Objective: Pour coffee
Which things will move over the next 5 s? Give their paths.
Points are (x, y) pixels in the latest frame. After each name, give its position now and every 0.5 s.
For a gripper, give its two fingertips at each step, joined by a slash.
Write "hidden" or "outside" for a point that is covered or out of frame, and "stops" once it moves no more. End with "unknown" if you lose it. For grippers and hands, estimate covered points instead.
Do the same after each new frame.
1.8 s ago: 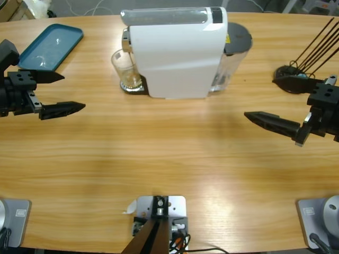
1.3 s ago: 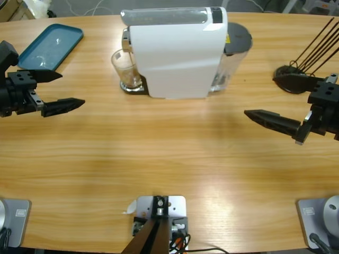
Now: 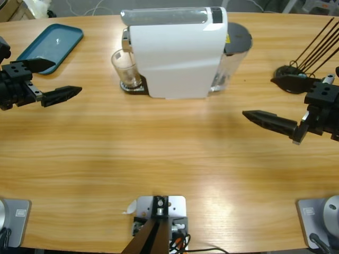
left gripper: (56, 64)/(82, 88) (57, 64)/(84, 88) (59, 65)/(85, 88) (63, 66)/(88, 89) (64, 66)/(90, 90) (66, 66)/(91, 90) (67, 66)/(92, 90) (67, 66)/(93, 90) (68, 67)/(93, 91) (72, 66)/(97, 89) (87, 62)/(110, 84)
right gripper: (270, 80)/(242, 112) (270, 80)/(242, 113) (269, 81)/(241, 113) (269, 81)/(241, 113) (268, 81)/(241, 113) (268, 81)/(240, 113) (268, 81)/(240, 113) (268, 81)/(240, 113) (267, 82)/(240, 113) (266, 83)/(238, 114) (264, 84)/(237, 115)

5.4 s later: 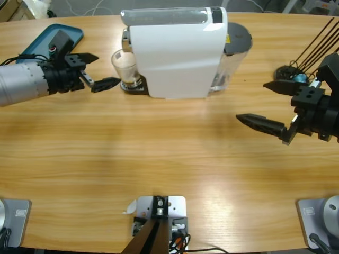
clear glass cup: (127, 69) (127, 69) (127, 69) (127, 69) (127, 69) (127, 69) (127, 68) (96, 53) (65, 38) (39, 37) (34, 45)
left gripper: (99, 58)/(121, 80) (112, 56)/(132, 77) (119, 50)/(138, 70) (119, 52)/(139, 72) (121, 55)/(140, 74) (124, 56)/(140, 74) (126, 57)/(139, 70) (96, 42)/(108, 53) (65, 28)/(78, 35) (40, 26)/(51, 31) (36, 37)/(47, 41)

